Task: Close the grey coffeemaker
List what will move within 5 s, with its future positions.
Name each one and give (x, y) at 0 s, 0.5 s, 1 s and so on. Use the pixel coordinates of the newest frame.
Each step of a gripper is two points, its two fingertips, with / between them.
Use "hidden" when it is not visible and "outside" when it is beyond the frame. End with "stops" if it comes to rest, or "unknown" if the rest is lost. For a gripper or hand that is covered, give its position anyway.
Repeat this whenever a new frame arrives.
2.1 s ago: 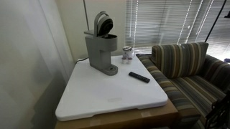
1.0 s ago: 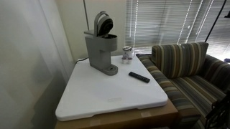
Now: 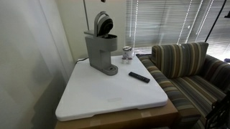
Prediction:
grey coffeemaker lid: (104, 24) (104, 24) (104, 24) (104, 24) (104, 24) (104, 25) (105, 25) (106, 28) (106, 31) stops
black robot gripper: (102, 2)/(104, 2) (102, 1)/(103, 2) (101, 6)/(102, 7) (100, 9)/(101, 10) (99, 11)/(101, 11) (99, 11)/(101, 12) (101, 12)/(102, 13) (105, 17)/(106, 18) (107, 24)/(109, 24) (109, 23)/(110, 23) (109, 21)/(111, 21)

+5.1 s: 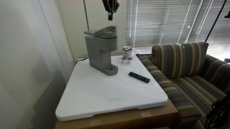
black robot gripper: (110, 20)/(111, 20) (113, 22)/(115, 23) (113, 25)/(115, 25) (112, 26)/(114, 26) (112, 28)/(114, 28) (112, 29)/(114, 29) (113, 32)/(115, 32) (114, 35)/(116, 35) (114, 33)/(115, 33) (112, 29)/(114, 29) (111, 24)/(113, 24)

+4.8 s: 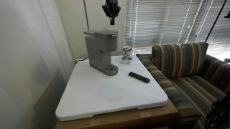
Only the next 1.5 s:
black robot gripper: (111, 25)/(113, 25) (110, 23)/(112, 23) (107, 22)/(114, 22) (105, 21)/(115, 20)

